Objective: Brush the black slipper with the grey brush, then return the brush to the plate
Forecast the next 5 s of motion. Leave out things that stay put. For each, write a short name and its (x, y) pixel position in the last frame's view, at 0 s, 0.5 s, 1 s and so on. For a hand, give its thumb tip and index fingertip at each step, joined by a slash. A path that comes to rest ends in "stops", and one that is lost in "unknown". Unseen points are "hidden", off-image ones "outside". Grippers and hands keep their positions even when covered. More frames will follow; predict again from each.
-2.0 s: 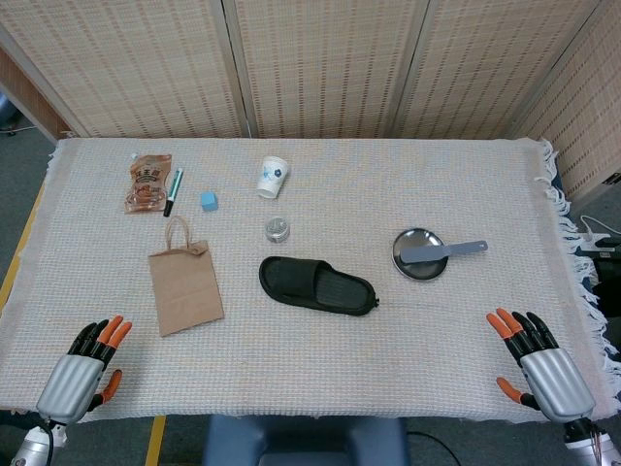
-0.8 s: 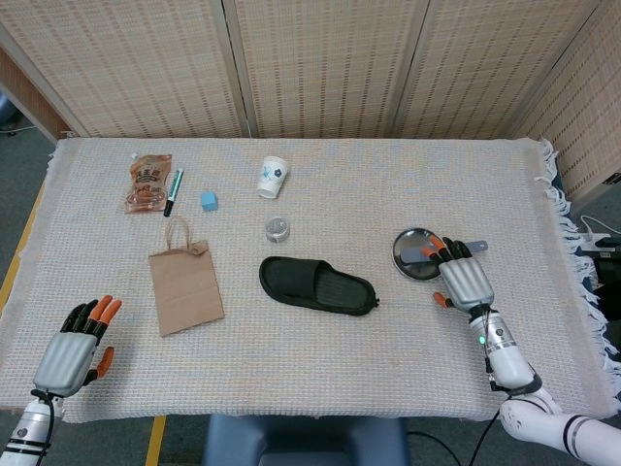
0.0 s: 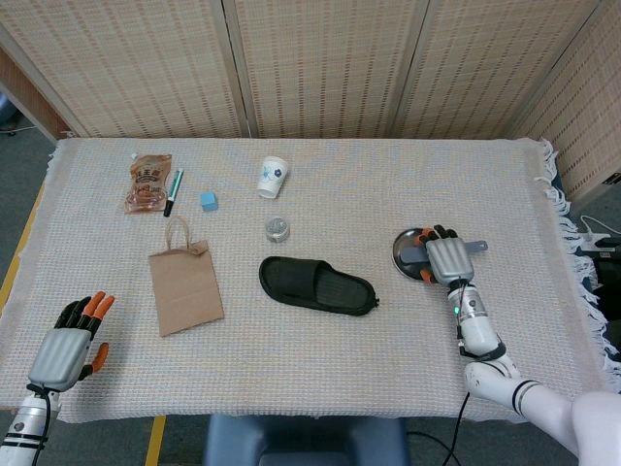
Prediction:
grey brush: (440, 251) (442, 254) (443, 257) (443, 253) (447, 246) (441, 246) (425, 253) (405, 260) (383, 265) (372, 267) (374, 270)
left robot hand: (105, 345)/(113, 298) (105, 345)/(112, 298) (105, 345)/(112, 298) (111, 343)/(118, 296) (179, 330)/(197, 289) (250, 324)/(276, 290) (276, 321)/(303, 291) (277, 318)/(305, 288) stops
right robot hand: (422, 272)/(417, 240) (423, 272)/(420, 247) (422, 271)/(420, 247) (422, 268)/(418, 244) (426, 262)/(421, 237) (419, 262)/(414, 237) (405, 270)/(396, 244) (385, 277)/(375, 252) (361, 282)/(350, 257) (350, 283)/(338, 260) (353, 284)/(341, 263)

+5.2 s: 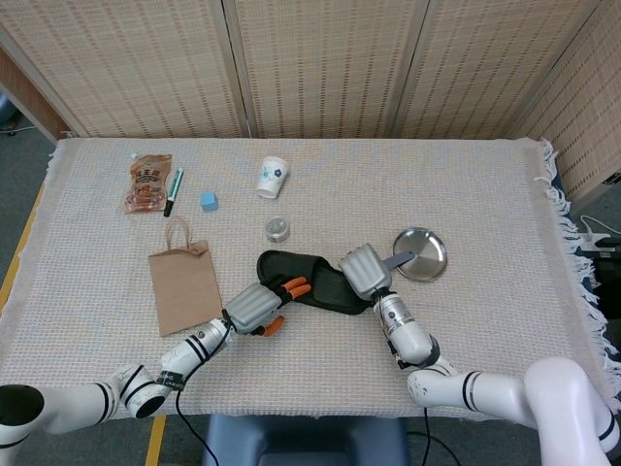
grey brush: (375, 271) (377, 270) (371, 271) (372, 271) (373, 273) (380, 265) (398, 250) (427, 233) (444, 241) (452, 249) (451, 250)
black slipper: (313, 282) (313, 282) (313, 282) (315, 281) (311, 280) (305, 279) stops
left robot hand: (282, 317)/(310, 287) (282, 317)/(310, 287) (284, 317)/(312, 287) (284, 316)/(312, 286) (285, 316)/(313, 285) (285, 315)/(312, 285) (282, 315)/(310, 284) (284, 319)/(313, 288) (278, 324)/(307, 293) (272, 327)/(301, 297) (270, 327)/(299, 297)
right robot hand: (354, 284)/(343, 264) (357, 283)/(345, 263) (350, 284)/(339, 263) (351, 285)/(340, 265) (353, 288)/(341, 268) (362, 278)/(349, 258) (382, 258)/(370, 239) (404, 246)/(394, 227) (417, 252)/(409, 234) (420, 259)/(413, 241) (412, 263)/(409, 233)

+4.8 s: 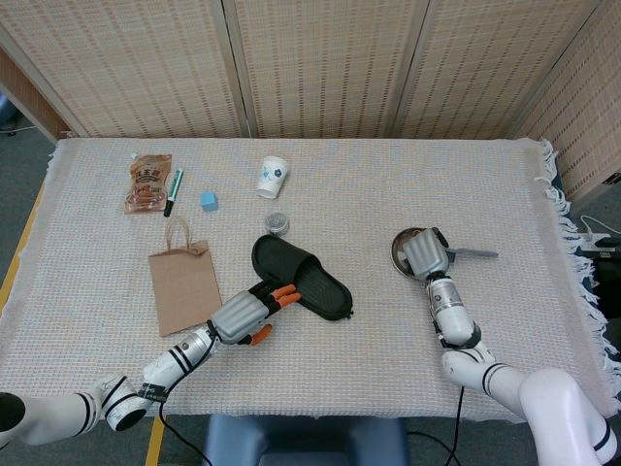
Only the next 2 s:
left robot hand: (270, 326)/(299, 296) (271, 328)/(300, 298) (268, 328)/(297, 297) (234, 324)/(259, 290) (188, 321)/(208, 282)
right robot hand: (414, 261)/(408, 242) (408, 265)/(411, 219) (410, 268)/(399, 221) (424, 283)/(404, 232) (451, 303)/(436, 243)

